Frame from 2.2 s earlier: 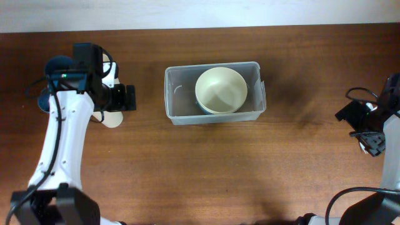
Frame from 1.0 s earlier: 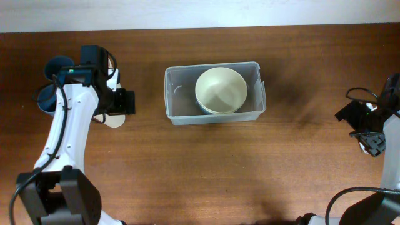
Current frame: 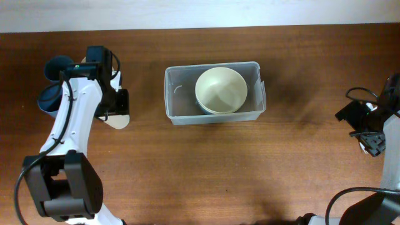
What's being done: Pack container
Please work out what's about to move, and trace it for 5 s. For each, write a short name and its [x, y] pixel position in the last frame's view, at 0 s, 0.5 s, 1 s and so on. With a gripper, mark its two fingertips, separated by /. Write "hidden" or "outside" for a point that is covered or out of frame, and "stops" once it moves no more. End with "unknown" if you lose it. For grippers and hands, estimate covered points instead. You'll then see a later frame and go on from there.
cream cup: [107, 109] [104, 111] [104, 110] [103, 109] [111, 103] [131, 88] [151, 74] [167, 72] [170, 76] [173, 78] [176, 80]
robot's left gripper: [109, 114]/[125, 112] [116, 111]/[118, 111] [117, 114]/[117, 114] [114, 113]/[114, 113] [131, 108]/[132, 108] [161, 74]/[161, 74] [172, 66]/[172, 66] [180, 69]/[180, 69] [184, 76]/[184, 76] [187, 81]/[187, 81] [189, 80]/[189, 80]

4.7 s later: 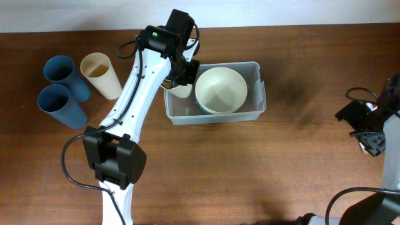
cream cup: [174, 79] [178, 80] [180, 81] [180, 81] [179, 82] [178, 82] [179, 81] [179, 81] [181, 80] stops
robot's left gripper: [188, 80]/[188, 80] [192, 81]/[192, 81] [194, 80]/[194, 80] [188, 77]/[188, 77] [188, 84]/[188, 84] [191, 81]/[191, 81] [189, 81]/[193, 82] [190, 78]/[190, 78] [182, 77]/[192, 80] [180, 69]/[194, 72] [135, 56]/[169, 59]

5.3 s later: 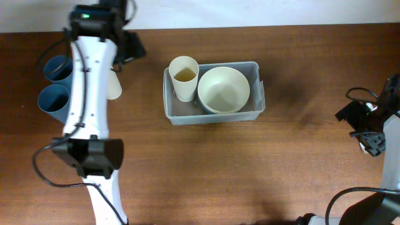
cream cup: [101, 76] [101, 76] [101, 76] [101, 76] [101, 76] [104, 76] [113, 65] [123, 51] [140, 45] [163, 48] [173, 49]
robot's left gripper: [102, 68]/[133, 55] [85, 79]/[106, 54] [79, 87]/[95, 59] [85, 93]/[100, 67] [89, 99]/[104, 75] [93, 92]/[100, 81] [97, 87]/[97, 87] [97, 71]/[97, 71] [139, 52]/[139, 52] [150, 57]/[150, 57] [153, 53]/[153, 53]

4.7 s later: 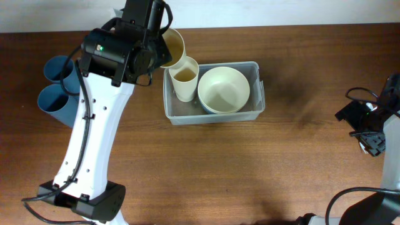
cream cup: [171, 49] [175, 49] [178, 53] [180, 59] [182, 67] [182, 72] stops
robot's left gripper: [150, 55]/[150, 55] [154, 54]/[154, 54] [158, 59]/[158, 59] [161, 61]/[161, 61] [160, 59]/[164, 57] [130, 60]/[162, 48] [45, 87]/[72, 59] [27, 132]/[49, 102] [34, 131]/[52, 102] [41, 134]/[57, 106] [50, 136]/[66, 108]

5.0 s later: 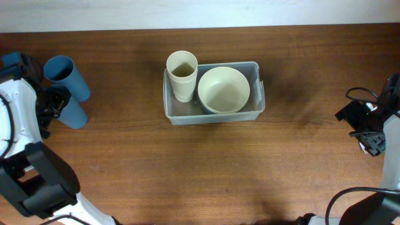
blue cup: [62, 106] [65, 106] [69, 107] [65, 109] [68, 88] [132, 67] [178, 78] [178, 84] [178, 90] [179, 94] [179, 97]
robot's left gripper: [50, 136]/[66, 108] [56, 132]/[66, 114] [55, 125]/[59, 119] [55, 123]/[55, 123] [44, 98]/[44, 98] [118, 75]/[119, 75] [158, 81]/[158, 81] [157, 86]/[158, 86] [161, 89]/[161, 89] stops

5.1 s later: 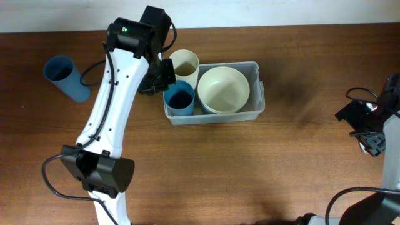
blue cup: [66, 78] [66, 78] [66, 78] [67, 79] [67, 81] [66, 88] [57, 77] [127, 39] [146, 60] [165, 81] [176, 94]
robot's left gripper: [159, 90]/[163, 90] [114, 76]/[133, 70] [46, 103]/[72, 79] [34, 104]/[52, 75] [45, 111]/[62, 86] [55, 95]/[55, 95] [45, 86]/[45, 86] [106, 48]/[106, 48] [148, 79]/[148, 79] [144, 87]/[154, 86] [134, 80]/[155, 77]

